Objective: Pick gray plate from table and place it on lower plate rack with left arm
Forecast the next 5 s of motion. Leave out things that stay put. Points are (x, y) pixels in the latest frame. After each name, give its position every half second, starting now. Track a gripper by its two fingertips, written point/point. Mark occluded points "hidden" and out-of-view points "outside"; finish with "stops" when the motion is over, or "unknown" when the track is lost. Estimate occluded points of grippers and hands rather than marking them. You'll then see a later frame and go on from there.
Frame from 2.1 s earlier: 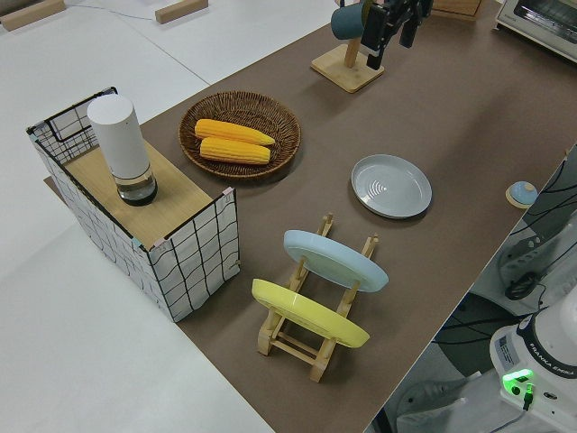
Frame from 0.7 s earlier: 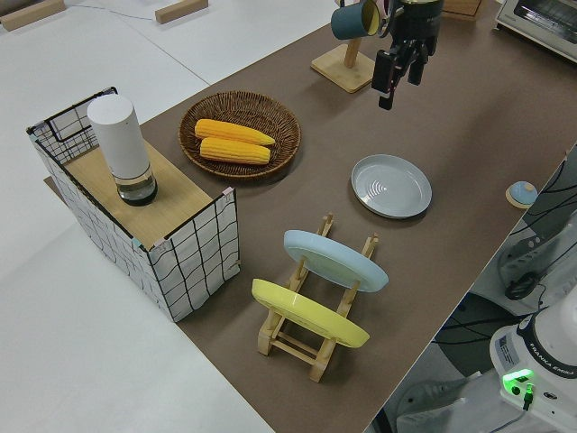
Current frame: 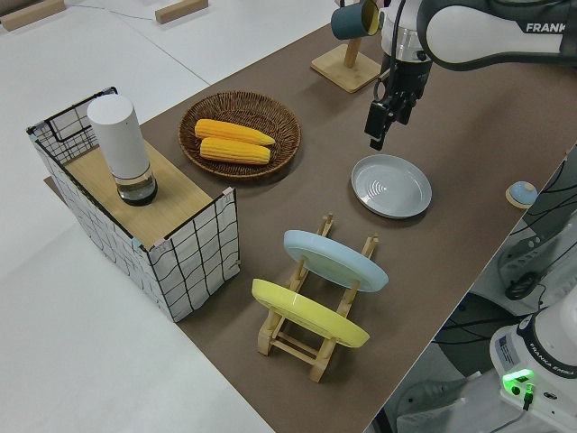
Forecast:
gray plate: (391, 187) (391, 187) (391, 187) (391, 187) (391, 187) (394, 182) (398, 174) (413, 145) (419, 130) (414, 135) (403, 149)
robot's left gripper: (395, 145)/(373, 169) (392, 175)/(371, 200) (393, 195)/(372, 219) (388, 201)/(368, 223) (379, 211)/(373, 218) (375, 209)/(374, 210) (379, 193)/(378, 194) (395, 156)/(394, 157) (405, 130)/(404, 131) (396, 140)/(395, 141) (382, 152)/(381, 152)

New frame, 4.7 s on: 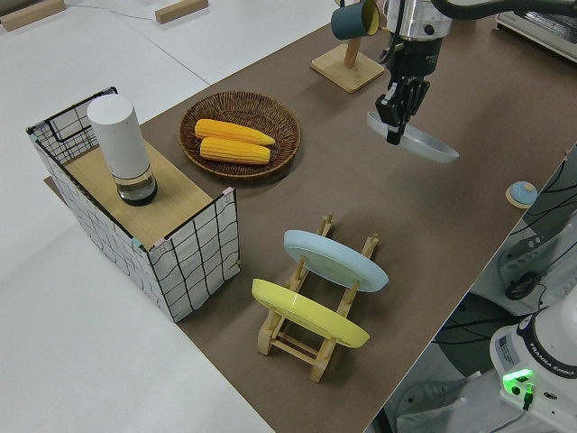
gray plate: (412, 138) (396, 159) (379, 180) (367, 201) (362, 212) (357, 221) stops
robot's left gripper: (390, 144)/(389, 145) (376, 159)/(376, 159) (369, 170)/(369, 170) (364, 182)/(364, 182) (359, 197)/(359, 196) (360, 203)/(356, 197) (364, 196)/(356, 185) (377, 162)/(364, 160) (394, 108)/(375, 126) (396, 89)/(371, 115) (381, 52)/(353, 75)

